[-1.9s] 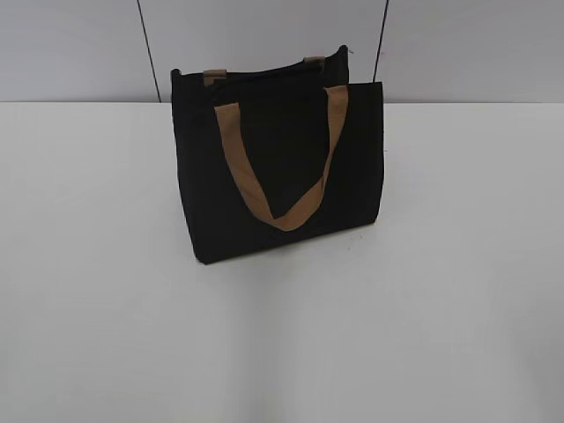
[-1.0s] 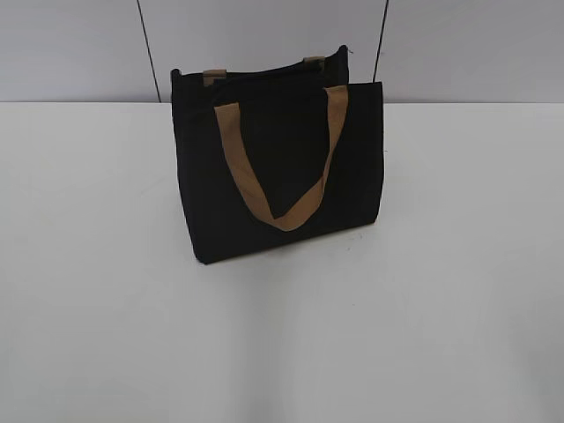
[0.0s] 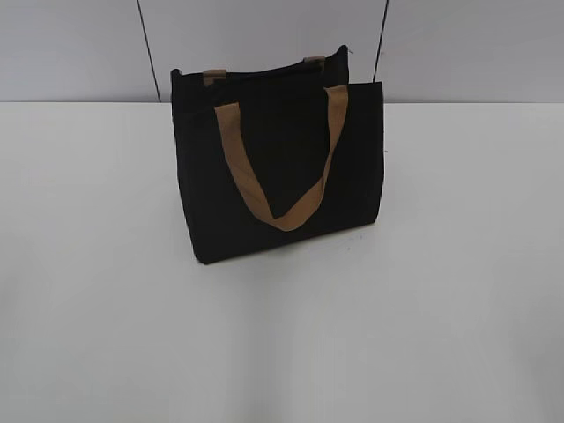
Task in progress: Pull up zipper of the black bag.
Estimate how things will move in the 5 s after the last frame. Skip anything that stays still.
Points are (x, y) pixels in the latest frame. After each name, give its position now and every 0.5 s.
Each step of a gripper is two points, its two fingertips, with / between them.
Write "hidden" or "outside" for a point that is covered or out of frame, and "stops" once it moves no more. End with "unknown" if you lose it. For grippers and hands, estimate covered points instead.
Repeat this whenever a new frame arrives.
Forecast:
robot's left gripper: outside outside outside/(4, 103) (78, 188)/(110, 191) (143, 190)/(165, 200) (196, 182)/(213, 195) (207, 193)/(218, 201) (214, 200)/(215, 201) (200, 189)/(201, 190) (157, 137)/(158, 138) (141, 110)/(142, 111)

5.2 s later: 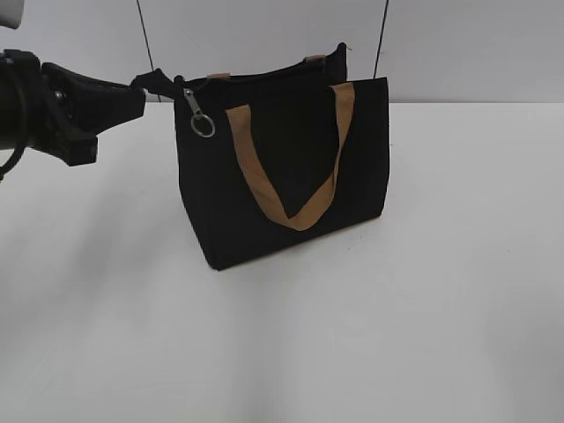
robot's right gripper: outside outside (484, 209)/(516, 178) (355, 160)/(386, 132) (210, 154)/(242, 125) (173, 139)/(206, 113) (183, 131)/(197, 121) (181, 132)/(196, 124) (185, 129)/(192, 126) (188, 118)/(188, 118) (206, 107)/(206, 107)

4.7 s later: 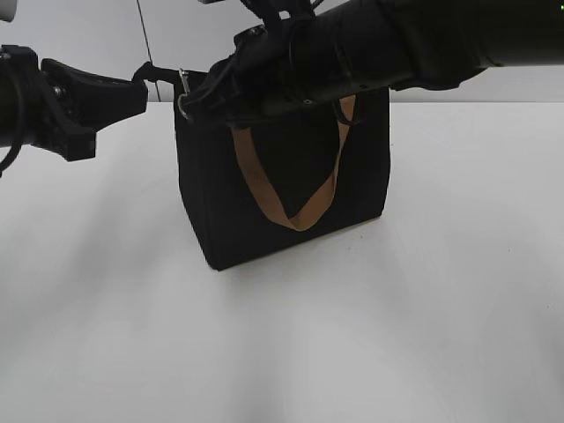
robot's left gripper: (142, 96)/(143, 97) (139, 99)/(140, 99) (133, 102)/(134, 103) (121, 108)/(122, 108) (119, 108)/(120, 108) (106, 86)/(107, 87) (99, 56)/(100, 57) (80, 29)/(80, 29) (108, 82)/(108, 82) (153, 151)/(169, 163) (181, 155)/(195, 167)
robot's right gripper: (190, 106)/(190, 106) (232, 88)/(232, 88) (248, 83)/(248, 83) (248, 65)/(248, 65) (278, 56)/(278, 56) (276, 65)/(276, 65) (254, 58)/(254, 58) (253, 65)/(253, 65) stops

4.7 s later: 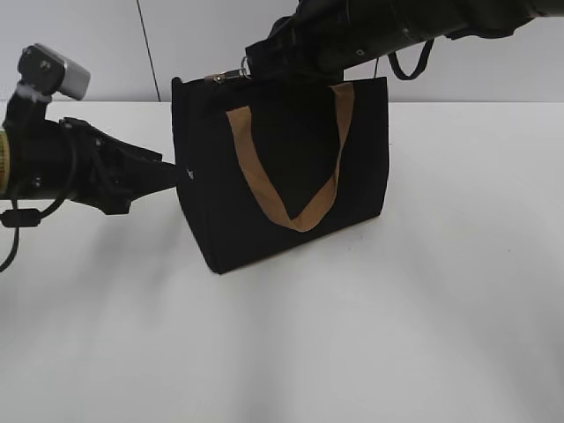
robot's left gripper: (163, 163)/(178, 176) (190, 156)/(202, 167) (193, 153)/(194, 154) (169, 115)/(170, 116) (143, 92)/(144, 93) (137, 91)/(138, 91) (134, 90)/(134, 91) (130, 89)/(131, 90) (129, 89)/(130, 90) (140, 97)/(142, 99) (128, 74)/(158, 80)
robot's right gripper: (256, 68)/(256, 68) (255, 69)/(255, 69) (255, 69)/(255, 69) (257, 66)/(257, 66) (269, 64)/(269, 64) (273, 66)/(273, 66) (307, 54)/(307, 54) (343, 44)/(343, 44) (356, 42)/(356, 42) (341, 48)/(348, 47) (335, 45)/(360, 38)

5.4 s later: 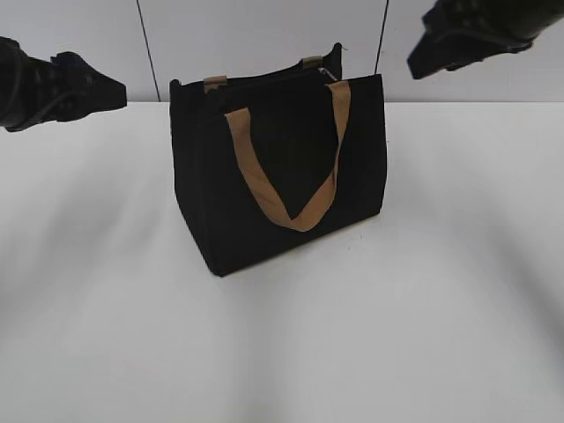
robot's left gripper: (90, 105)/(126, 98) (68, 103)/(107, 96) (47, 101)/(86, 93) (51, 102)/(89, 94) (53, 103)/(90, 94) (54, 103)/(91, 95) (50, 102)/(88, 94) outside/(41, 109) (11, 145)/(64, 148) outside/(30, 146) outside
robot's right gripper: (419, 72)/(448, 64) (547, 111)/outside outside outside stops

